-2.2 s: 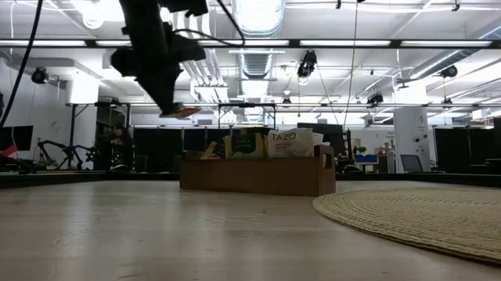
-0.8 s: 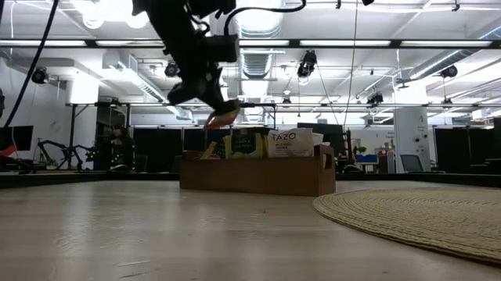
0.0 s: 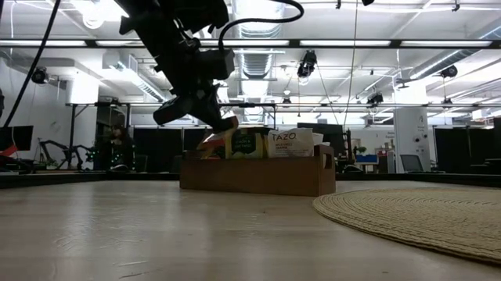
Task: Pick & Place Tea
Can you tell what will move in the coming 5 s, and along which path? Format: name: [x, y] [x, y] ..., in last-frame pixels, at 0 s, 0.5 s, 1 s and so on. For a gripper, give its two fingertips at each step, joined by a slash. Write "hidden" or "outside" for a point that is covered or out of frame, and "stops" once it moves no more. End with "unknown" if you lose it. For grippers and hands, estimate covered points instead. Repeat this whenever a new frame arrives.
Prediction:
orange tea packet: [218, 135] [211, 151] stops
robot's left gripper: [220, 124]/[220, 124] [218, 139]/[218, 139] [220, 135]/[215, 142] [219, 105]/[216, 112] [165, 82]/[163, 81] [159, 73]/[158, 69] [170, 68]/[170, 67] [191, 70]/[191, 70] [199, 126]/[199, 126] [201, 122]/[201, 122] [224, 115]/[224, 115]
robot's right gripper: outside outside outside outside outside outside outside/[300, 10] [283, 4]/[284, 8] outside [299, 18]/[299, 19] [296, 25]/[296, 25]

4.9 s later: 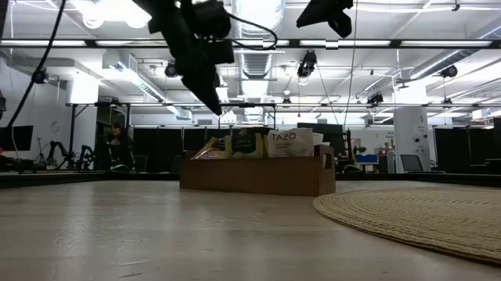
robot's left gripper: [219, 112]/[219, 112] [230, 141]/[230, 141] [229, 119]/[229, 119] [210, 92]/[210, 92] [204, 127]/[204, 127] [200, 145]/[200, 145] [200, 147]/[200, 147] stops
robot's right gripper: [296, 25]/[296, 25] [296, 24]/[296, 24] [297, 25]/[297, 25] [286, 55]/[286, 55] [274, 89]/[274, 89] [273, 113]/[273, 113] [260, 134]/[260, 134] [248, 149]/[248, 149] [243, 149]/[243, 149] [233, 164]/[233, 164] [223, 158]/[223, 158]

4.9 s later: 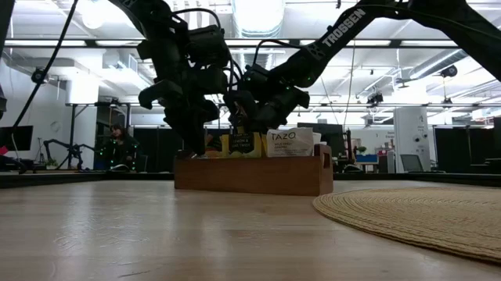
robot's left gripper: [201, 150]/[201, 150] [203, 148]/[203, 148] [202, 143]/[202, 143] [198, 137]/[198, 137] [197, 139]/[197, 139] [190, 153]/[190, 153] [191, 157]/[191, 157] [191, 156]/[191, 156] [192, 156]/[192, 156] [191, 154]/[191, 154] [193, 147]/[193, 147]
robot's right gripper: [224, 162]/[224, 162] [220, 147]/[220, 147] [214, 132]/[214, 132] [210, 118]/[210, 118] [210, 117]/[210, 117] [223, 137]/[223, 137] [228, 144]/[228, 144] [232, 151]/[232, 151] [227, 162]/[227, 162] [221, 155]/[221, 155] [215, 143]/[215, 143]

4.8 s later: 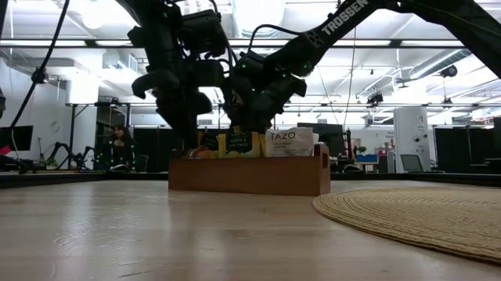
robot's left gripper: [193, 149]/[193, 149] [178, 133]/[178, 133] [171, 116]/[171, 116] [154, 108]/[154, 108] [144, 98]/[144, 98] [145, 93]/[145, 93] stops
robot's right gripper: [216, 146]/[216, 146] [210, 129]/[210, 129] [204, 127]/[204, 127] [209, 132]/[209, 132] [225, 148]/[225, 148] [217, 150]/[217, 150] [207, 143]/[207, 143] [194, 123]/[194, 123] [195, 98]/[195, 98] [210, 135]/[211, 135] [206, 144]/[206, 144]

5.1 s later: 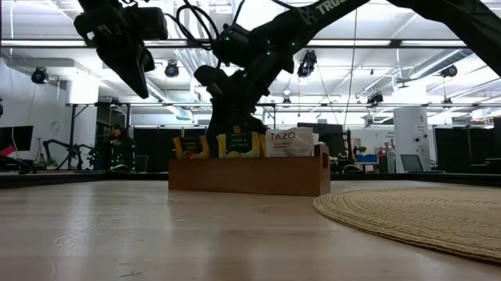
robot's left gripper: [147, 93]/[147, 93] [147, 93]/[147, 93] [147, 93]/[147, 93] [147, 93]/[147, 93] [147, 81]/[147, 81] [138, 61]/[138, 61] [136, 61]/[136, 61] [134, 63]/[134, 63] [134, 63]/[134, 63] [134, 63]/[134, 63] [129, 61]/[129, 61]
robot's right gripper: [205, 142]/[205, 142] [205, 142]/[205, 142] [205, 144]/[205, 144] [208, 149]/[208, 149] [192, 123]/[192, 123] [189, 86]/[189, 86] [186, 122]/[186, 123] [202, 143]/[202, 143] [205, 157]/[205, 157] [199, 159]/[199, 159] [195, 95]/[195, 95]

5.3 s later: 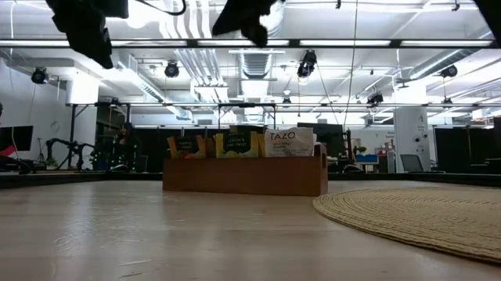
dark yellow tea packet: hidden hidden hidden hidden hidden hidden hidden hidden [242, 13] [255, 8] [267, 2]
robot's left gripper: [112, 63]/[112, 62] [62, 99]/[52, 86] [5, 115]/outside outside outside outside [52, 130]/[50, 129] [186, 55]/[186, 53] [222, 16]/[222, 15] [252, 7]/[253, 6] outside
robot's right gripper: [212, 36]/[212, 36] [243, 9]/[243, 10] [250, 22]/[250, 22] [244, 10]/[244, 10] [244, 7]/[244, 7] [244, 7]/[244, 7] outside outside outside outside outside

